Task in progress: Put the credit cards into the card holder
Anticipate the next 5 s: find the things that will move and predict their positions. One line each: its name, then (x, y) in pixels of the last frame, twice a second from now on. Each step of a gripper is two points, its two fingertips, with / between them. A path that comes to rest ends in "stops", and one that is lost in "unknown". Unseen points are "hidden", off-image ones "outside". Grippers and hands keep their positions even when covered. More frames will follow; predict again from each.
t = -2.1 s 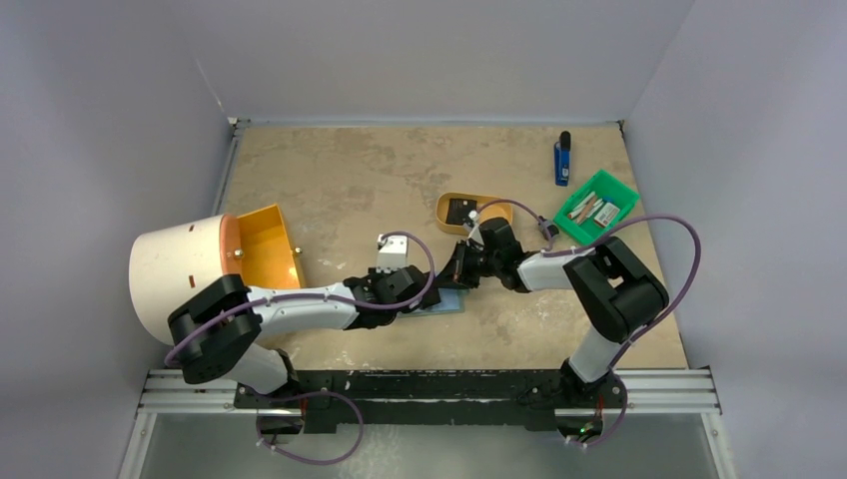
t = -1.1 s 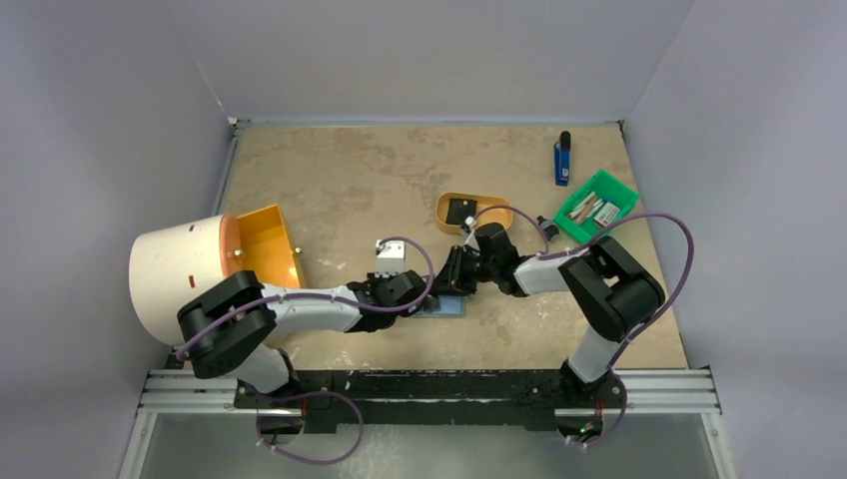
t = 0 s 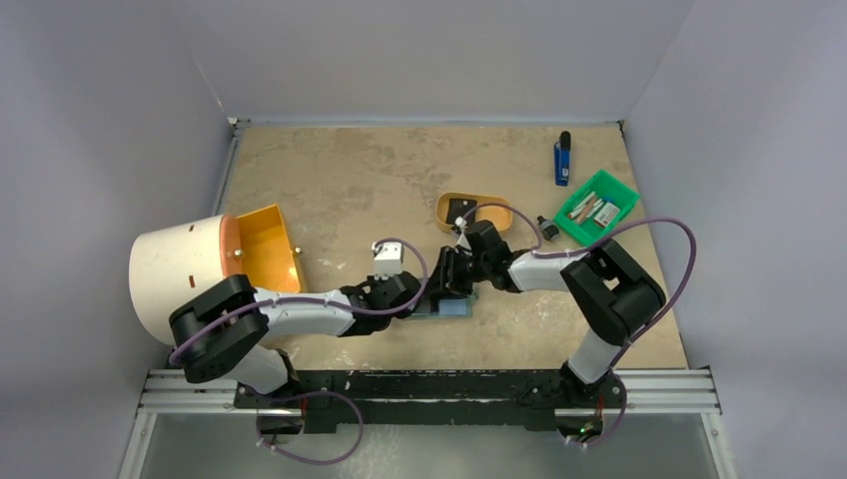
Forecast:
robot's right gripper: (422, 293)/(431, 296) (420, 294)/(432, 297) (422, 292)/(436, 294) (423, 293)/(438, 294) (420, 295)/(434, 296) (425, 290)/(448, 290) (468, 272)/(490, 271) (482, 284)/(485, 283) (476, 266)/(476, 266) (441, 276)/(441, 276) (422, 300)/(422, 300)

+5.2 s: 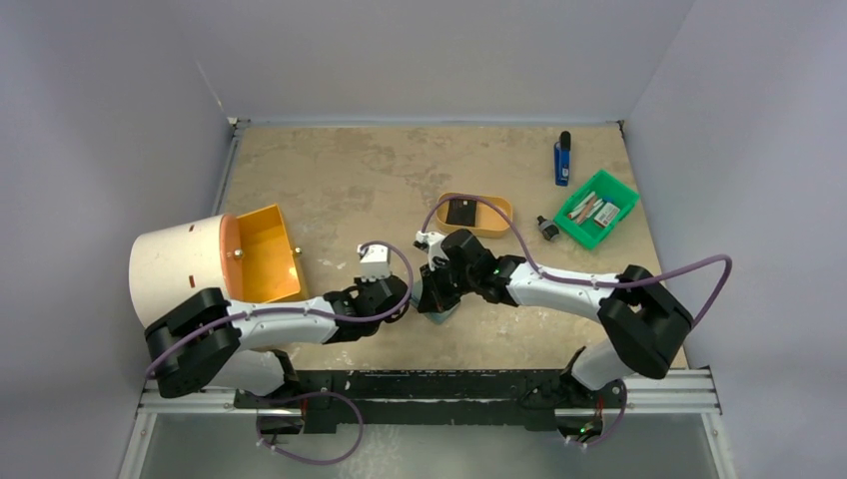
robot's left gripper: (388, 294)/(389, 294) (386, 291)/(387, 291) (385, 288)/(386, 287) (384, 281)/(386, 281) (390, 280)/(391, 280) (398, 284)/(399, 284) (402, 293)/(403, 293) (404, 291)/(406, 291) (405, 291)/(406, 291) (409, 288)/(410, 288) (431, 270)/(432, 270)
robot's right gripper: (419, 309)/(419, 309) (416, 317)/(417, 316) (407, 318)/(423, 303) (431, 277)/(440, 271) (430, 296)/(435, 294) (418, 303)/(424, 300) (414, 302)/(421, 299) (427, 289)/(446, 286) (429, 302)/(445, 303) (432, 307)/(435, 308) (449, 299)/(452, 299)

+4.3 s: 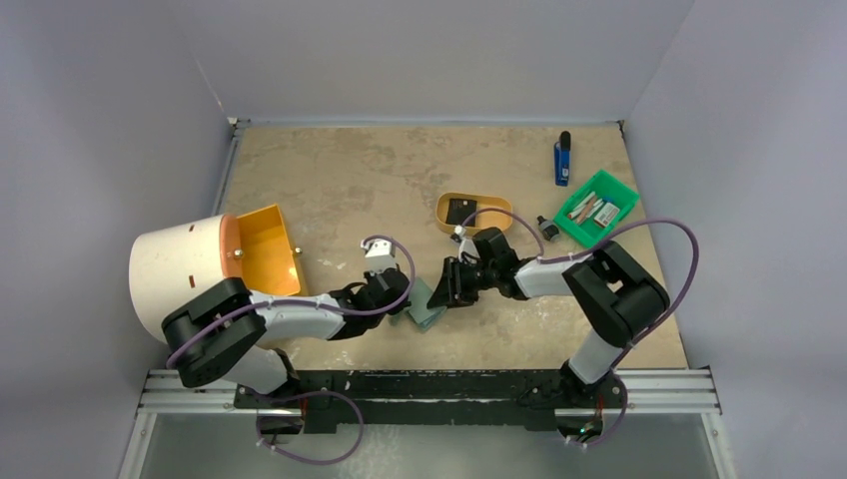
green card holder: (422, 303) (434, 297) (443, 292) stops
robot's left gripper: (406, 290)/(407, 290) (425, 277)/(426, 277) (423, 280)/(425, 280) (413, 288)/(423, 289) (412, 286)/(428, 286) (421, 289)/(425, 289) (421, 290)/(422, 290) (424, 286)/(425, 286) (403, 286)/(406, 286) (423, 282)/(429, 282) (427, 285)/(432, 285)
robot's right gripper: (428, 305)/(435, 306) (444, 301)/(447, 301) (447, 297)/(459, 299) (446, 293)/(461, 296) (446, 293)/(461, 295) (447, 292)/(462, 294) (444, 294)/(459, 298) (441, 298)/(451, 301) stops

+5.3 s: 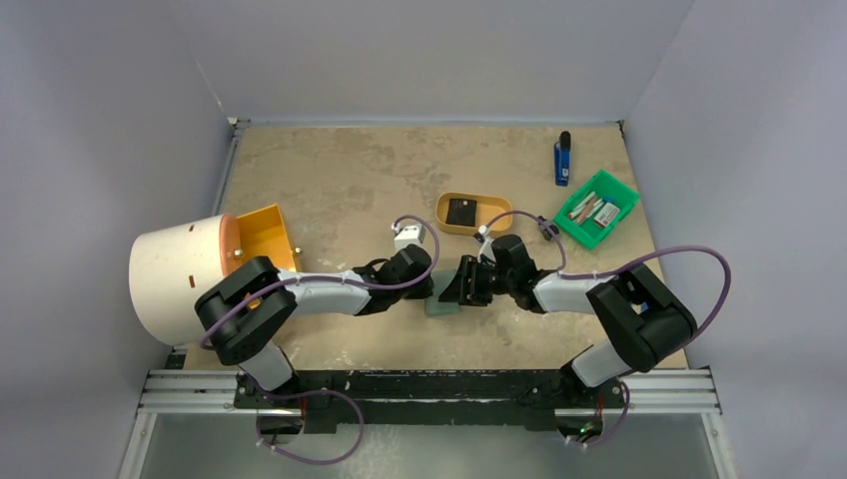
green card holder: (442, 292) (442, 291) (442, 290) (456, 228) (449, 168) (469, 175) (465, 180) (461, 183) (459, 183) (458, 183) (432, 182)
robot's left gripper: (427, 284)/(432, 284) (428, 282)/(431, 282) (427, 282)/(431, 282) (391, 245)/(400, 242) (335, 187)/(356, 175) (372, 173)/(392, 163) (420, 183)/(439, 180) (414, 194)/(438, 187) (428, 188)/(449, 180) (445, 187)/(449, 186) (419, 183)/(422, 181)
robot's right gripper: (440, 298)/(451, 300) (439, 301)/(450, 304) (443, 305)/(444, 305) (458, 248)/(458, 248) (464, 180)/(465, 180) (488, 180)/(488, 180) (482, 183)/(483, 183) (478, 185)/(479, 184) (476, 185)/(477, 185) (474, 186)/(474, 185) (446, 194)/(469, 174)

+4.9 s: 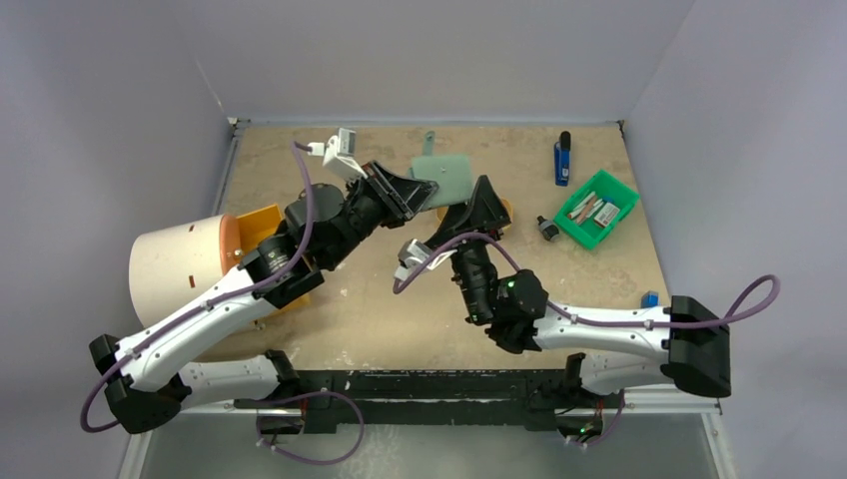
green card holder: (441, 180) (382, 197) (414, 250) (431, 269) (427, 272) (419, 276) (418, 275) (411, 265) (425, 219) (436, 197) (433, 197)
robot's left gripper: (431, 184)/(434, 183) (372, 203)/(376, 205) (408, 263)/(409, 269) (418, 271)/(419, 277) (413, 271)/(413, 277) (405, 276)/(405, 283) (404, 276)/(404, 284) (400, 256)/(402, 281) (384, 207)/(402, 237) (414, 188)/(426, 199) (430, 190)/(434, 196)
robot's right gripper: (455, 191)/(477, 176) (440, 227)/(470, 189) (449, 295)/(451, 246) (445, 302)/(442, 258) (449, 296)/(449, 249) (444, 290)/(443, 242) (430, 283)/(427, 253) (426, 270)/(426, 267) (438, 227)/(438, 225) (449, 205)/(450, 203) (444, 207)/(444, 206)

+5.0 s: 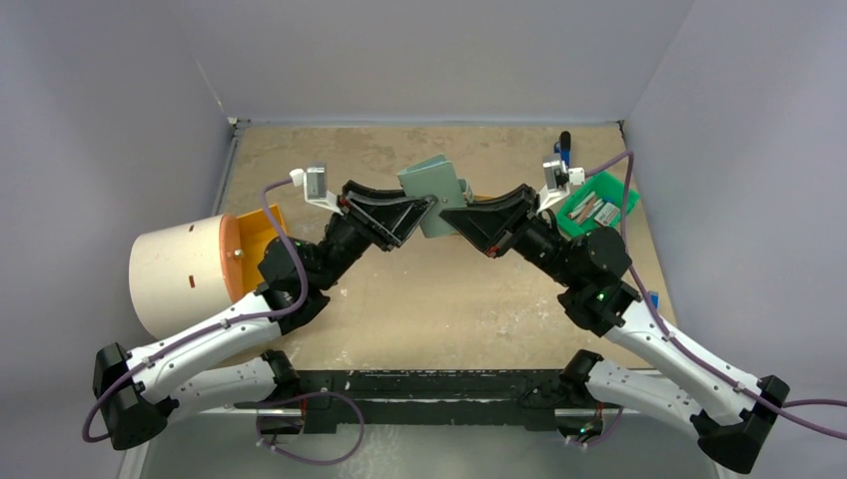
green card holder: (433, 197) (433, 200) (418, 207) (419, 232) (418, 251) (418, 241) (426, 245) stops
robot's left gripper: (431, 190)/(435, 196) (430, 196)/(432, 197) (417, 201)/(419, 202) (419, 230)/(421, 230) (416, 249)/(419, 248) (414, 239)/(416, 238) (424, 240)/(425, 240) stops
robot's right gripper: (444, 207)/(444, 206) (442, 215)/(448, 204) (475, 206)/(496, 190) (466, 197)/(494, 187) (490, 224)/(515, 224) (480, 241)/(499, 235) (467, 239)/(480, 231) (469, 245)/(480, 235) (471, 247)/(478, 241) stops

